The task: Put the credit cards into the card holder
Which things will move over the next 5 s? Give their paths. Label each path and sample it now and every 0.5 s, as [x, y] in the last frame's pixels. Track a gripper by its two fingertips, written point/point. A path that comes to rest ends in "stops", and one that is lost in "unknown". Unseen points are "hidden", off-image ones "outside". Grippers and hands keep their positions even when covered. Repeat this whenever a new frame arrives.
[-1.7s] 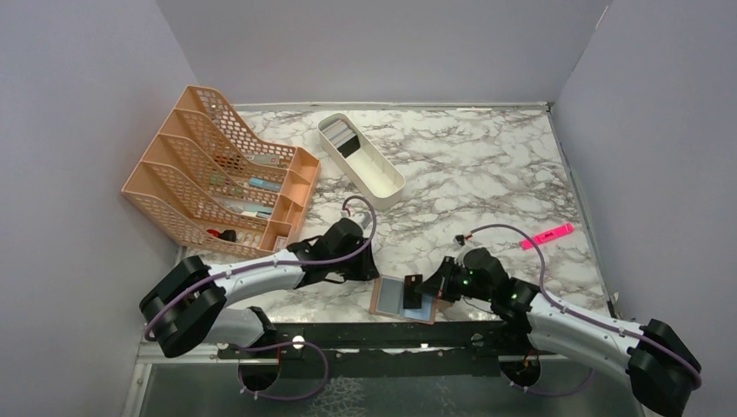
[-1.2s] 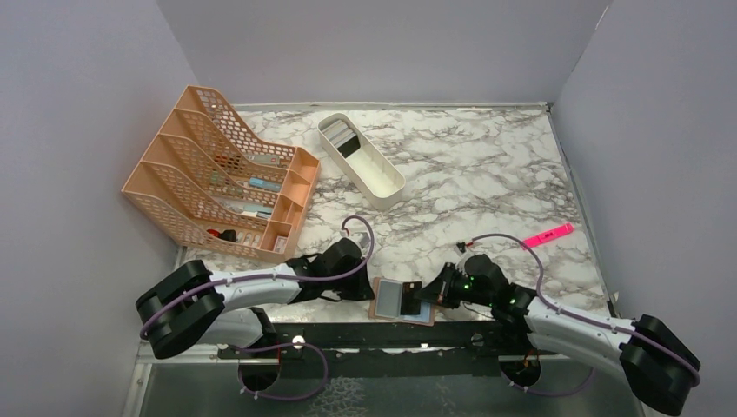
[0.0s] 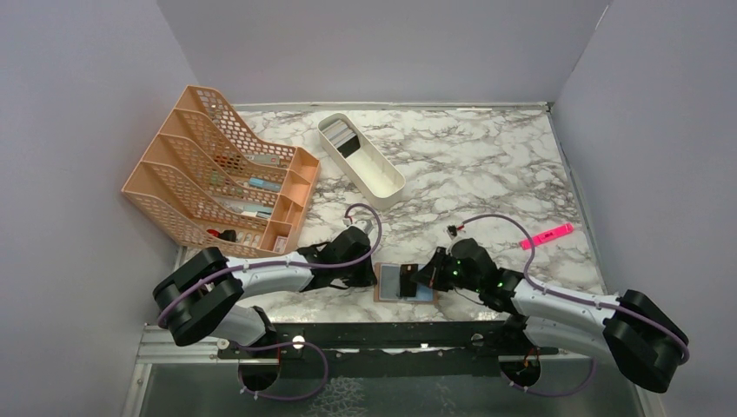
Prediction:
brown card holder with blue sleeves: [405, 283] [406, 284] [407, 285] [408, 286] [407, 285] [403, 284] [406, 280] [412, 282] [418, 282] stops
robot's left gripper: [376, 281]/[376, 281] [377, 280]/[377, 280] [377, 280]/[377, 280] [377, 280]/[377, 280] [377, 280]/[377, 280] [373, 282]/[373, 282] [372, 281]/[372, 281] [372, 281]/[372, 281] [379, 278]/[379, 278] [394, 274]/[394, 274] [392, 277]/[392, 277]
robot's right gripper: [413, 278]/[413, 278] [414, 281]/[414, 281] [417, 282]/[417, 282] [418, 283]/[418, 283] [413, 283]/[413, 283] [401, 280]/[401, 280] [397, 274]/[405, 275] [400, 275]/[408, 276] [407, 276]/[419, 276] stops

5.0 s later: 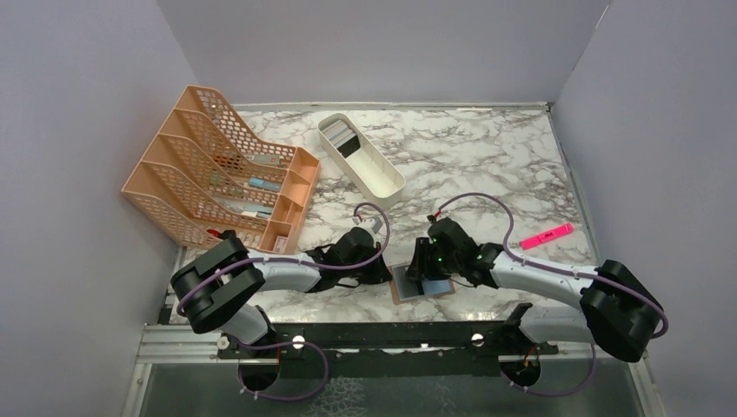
black credit card: [412, 280] [407, 280] [402, 281] [400, 280] stops
robot's left gripper: [392, 277]/[392, 277] [390, 276]/[390, 276] [385, 274]/[385, 274] [385, 274]/[385, 274] [384, 274]/[384, 274] [377, 249]/[385, 249] [358, 168]/[370, 170] [343, 138]/[357, 145] [342, 136]/[356, 146] [343, 137]/[349, 142] [345, 133]/[347, 134]
robot's right gripper: [407, 273]/[419, 273] [402, 275]/[413, 275] [397, 274]/[408, 274] [399, 275]/[410, 276] [398, 276]/[404, 277] [402, 271]/[415, 271] [410, 265]/[430, 263] stops

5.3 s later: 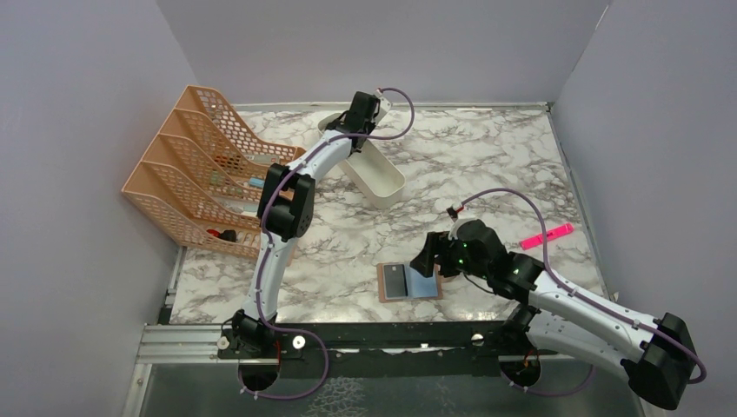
robot's left gripper: [347, 133]/[347, 133] [347, 136]/[347, 136] [350, 129]/[350, 129] [351, 121]/[360, 126] [343, 137]/[355, 147] [336, 134]/[349, 145] [338, 134]/[345, 141] [340, 134]/[344, 138] [347, 138]/[347, 138] [352, 126]/[352, 126] [371, 141]/[371, 141]

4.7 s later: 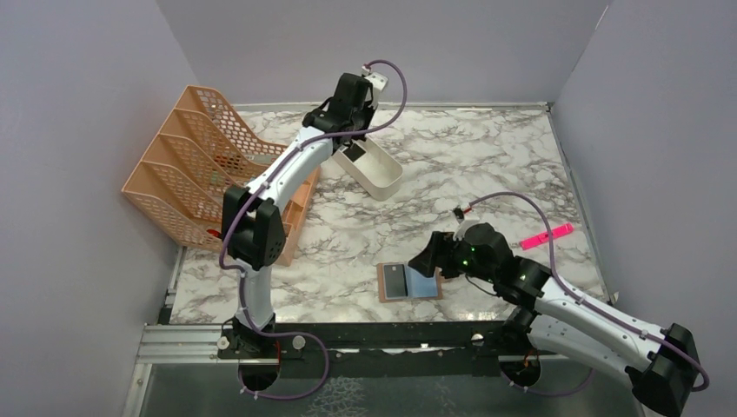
silver credit card with black stripe: hidden hidden [380, 232] [387, 253] [395, 263] [398, 267] [397, 271] [396, 276] [397, 279] stops
robot's left gripper: [360, 127]/[360, 127] [375, 182]/[375, 182] [374, 231]/[374, 231] [385, 249]/[385, 249] [394, 254]/[394, 254] [393, 258]/[393, 258] [391, 264]/[391, 264] [391, 270]/[391, 270] [393, 271]/[393, 271] [395, 274]/[397, 274] [394, 271]/[403, 269]
robot's right gripper: [410, 262]/[430, 261] [409, 267]/[429, 268] [410, 272]/[431, 274] [417, 272]/[433, 273] [424, 274]/[440, 275] [422, 275]/[436, 276] [422, 280]/[433, 281] stops

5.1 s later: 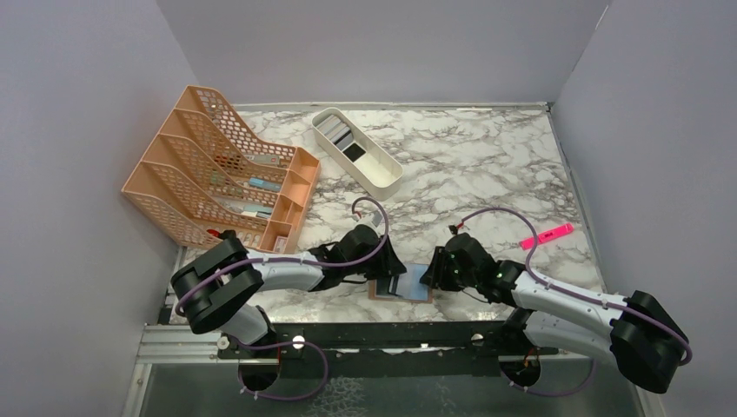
robot's left gripper: [396, 271]/[405, 269] [397, 276]/[408, 275] [394, 274]/[406, 272] [399, 278]/[411, 276] [403, 278]/[414, 276] [385, 265]/[399, 264] [371, 272]/[377, 272] [379, 275]/[382, 276] [380, 279]/[386, 279] [372, 227]/[386, 229] [351, 138]/[368, 145]
robot's right gripper: [421, 280]/[431, 282] [418, 282]/[427, 284] [417, 285]/[425, 287] [413, 289]/[420, 291] [417, 288]/[425, 290] [415, 287]/[426, 289] [411, 285]/[422, 288] [408, 284]/[418, 286] [393, 279]/[402, 281] [395, 274]/[405, 274] [408, 269]/[419, 267]

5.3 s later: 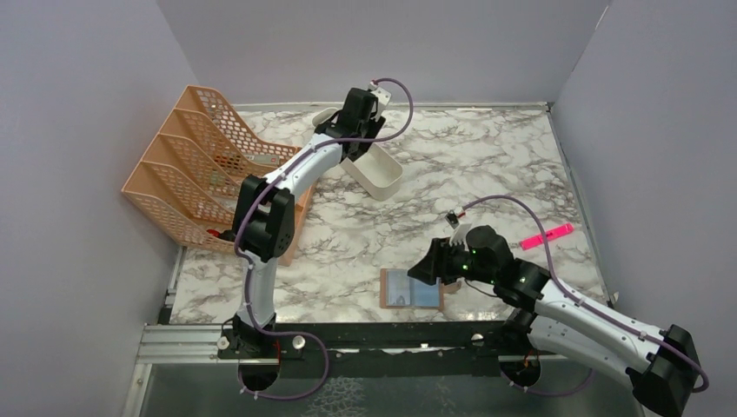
robot's left gripper: [346, 128]/[361, 137] [333, 123]/[349, 136] [329, 130]/[342, 142] [331, 129]/[339, 137] [337, 131]/[338, 132] [351, 127]/[351, 127] [352, 130]/[353, 130] [337, 123]/[349, 133] [329, 129]/[339, 139] [332, 126]/[337, 131] [334, 126]/[337, 129]

